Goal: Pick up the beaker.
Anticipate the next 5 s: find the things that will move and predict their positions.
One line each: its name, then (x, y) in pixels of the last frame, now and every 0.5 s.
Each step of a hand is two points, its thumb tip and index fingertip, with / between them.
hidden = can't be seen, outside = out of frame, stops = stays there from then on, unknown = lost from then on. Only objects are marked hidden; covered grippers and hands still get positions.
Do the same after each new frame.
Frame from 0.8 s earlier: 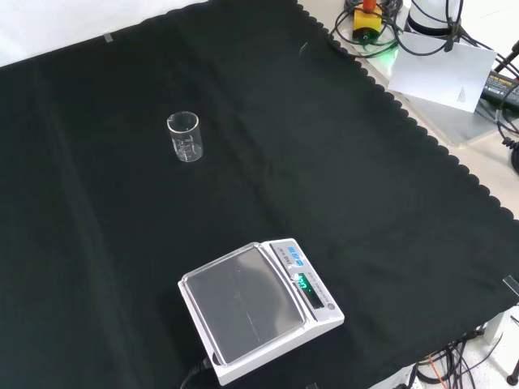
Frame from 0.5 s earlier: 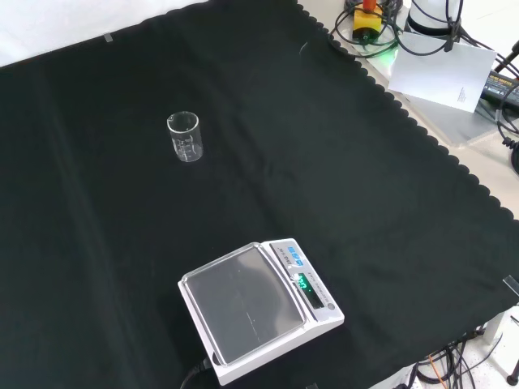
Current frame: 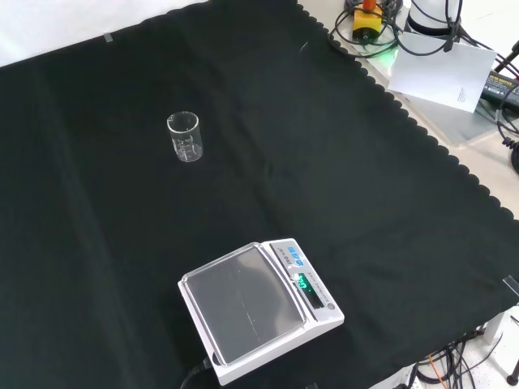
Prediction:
white five-fingered robot hand: outside outside (242, 41)/(165, 11) (217, 66)/(139, 36) (205, 106)/(131, 85) (195, 126)/(123, 109) (198, 135)/(130, 121) (200, 145)/(133, 134) (203, 144)/(147, 144) (200, 143)/(153, 141) (198, 142)/(160, 137)

